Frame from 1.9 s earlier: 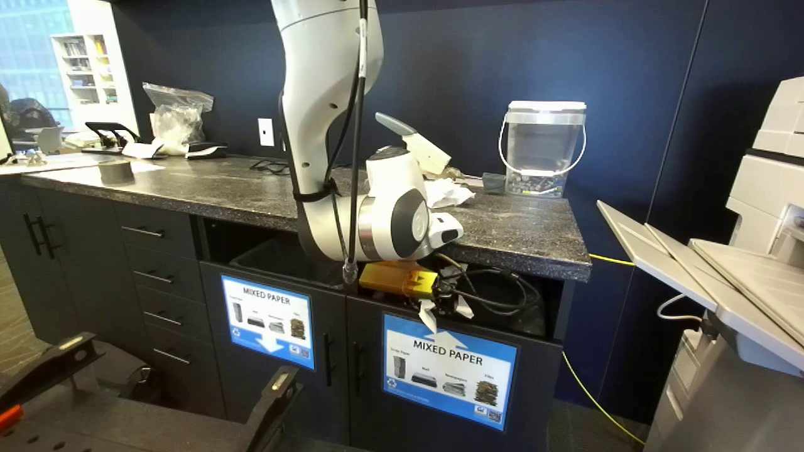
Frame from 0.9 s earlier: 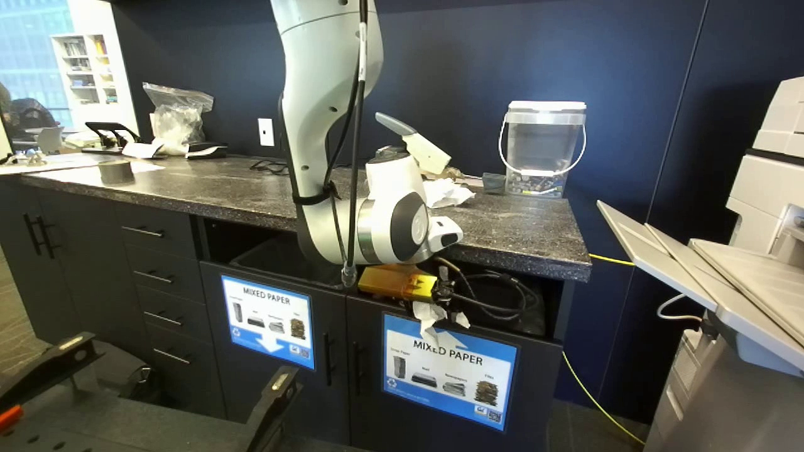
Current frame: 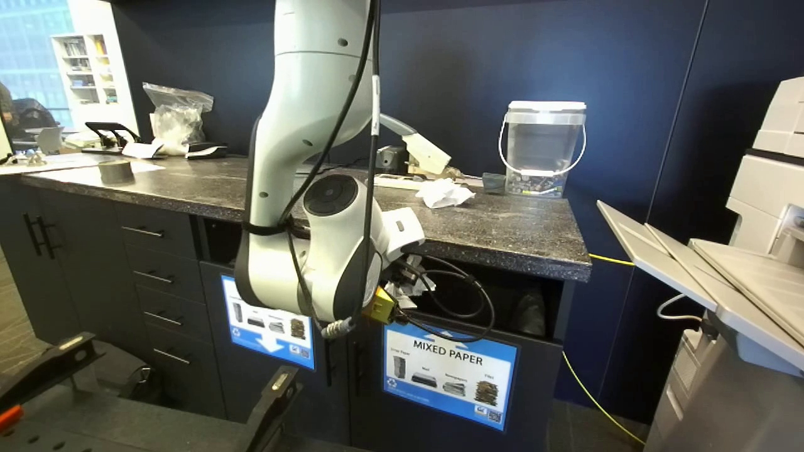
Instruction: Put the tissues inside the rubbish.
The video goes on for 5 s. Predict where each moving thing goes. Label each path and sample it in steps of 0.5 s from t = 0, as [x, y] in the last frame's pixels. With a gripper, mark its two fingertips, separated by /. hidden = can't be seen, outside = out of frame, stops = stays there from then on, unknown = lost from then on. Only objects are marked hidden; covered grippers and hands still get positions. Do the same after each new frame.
gripper: [397, 282]/[392, 280] [400, 286]/[397, 285] [413, 286]/[410, 286] [421, 295]/[403, 291] [444, 301]/[408, 297] [440, 286]/[402, 288] [439, 271]/[394, 276] [444, 194]/[399, 203] [449, 163]/[408, 170] [475, 179]/[437, 181] [473, 178]/[439, 176]

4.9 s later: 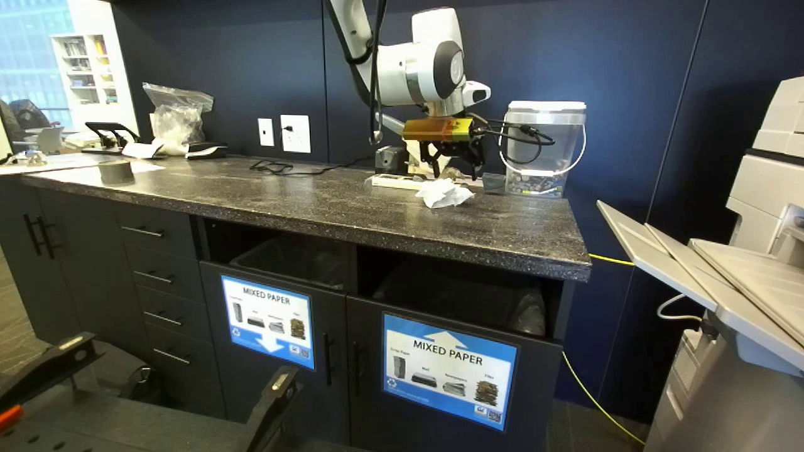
crumpled white tissue: [445, 193] [445, 193] [445, 193] [445, 193] [444, 193] [438, 193] [429, 199] [418, 207] [408, 217] [399, 239] [380, 263]
gripper: [474, 178]/[440, 177] [468, 184]/[435, 181] [466, 192]/[433, 189] [464, 196]/[435, 193] [455, 199]/[444, 198] [445, 201]/[440, 201] [433, 204]/[429, 204] [426, 213]/[422, 213] [418, 224]/[413, 224] [413, 237]/[408, 237] [392, 269]/[386, 269]

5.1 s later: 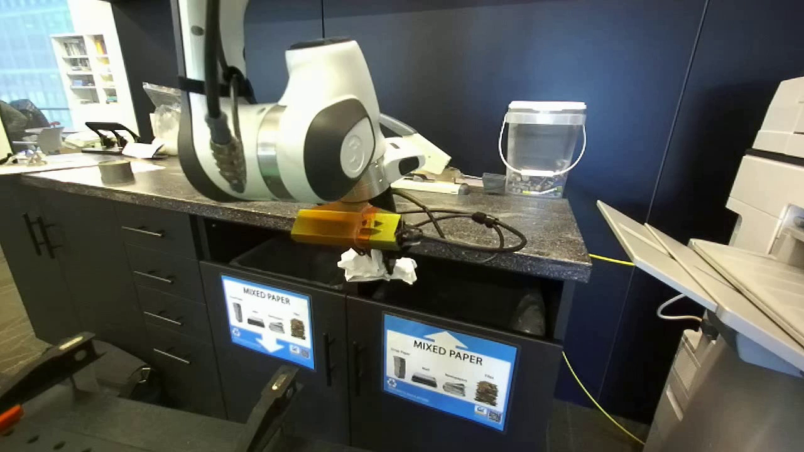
crumpled white tissue: [377, 266] [386, 278] [401, 284] [414, 287] [420, 290] hidden hidden hidden hidden hidden hidden
gripper: [389, 268]/[383, 268] [379, 283]/[374, 282] [405, 288]/[400, 288] [418, 289]/[414, 288] [424, 287]/[419, 286] [427, 288]/[423, 287] [433, 289]/[426, 288] [445, 296]/[417, 290] [444, 287]/[408, 284] [440, 293]/[399, 293] [433, 284]/[382, 288]

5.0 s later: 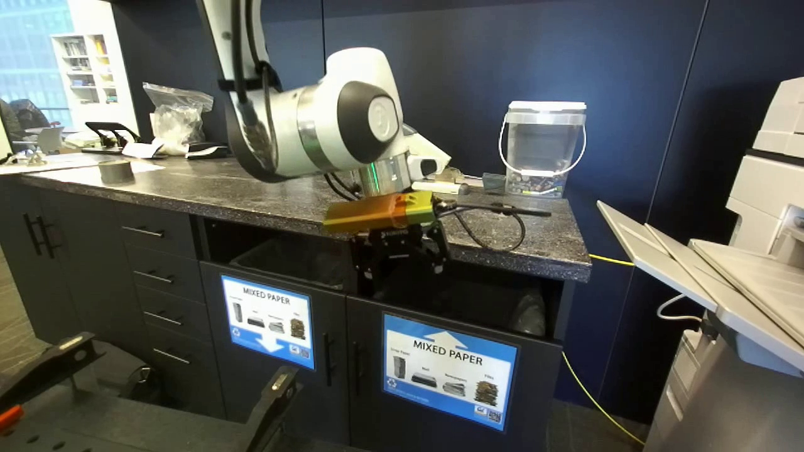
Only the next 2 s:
gripper: [433, 284]/[382, 288] [443, 202]/[384, 213] [425, 57]/[359, 84] outside outside

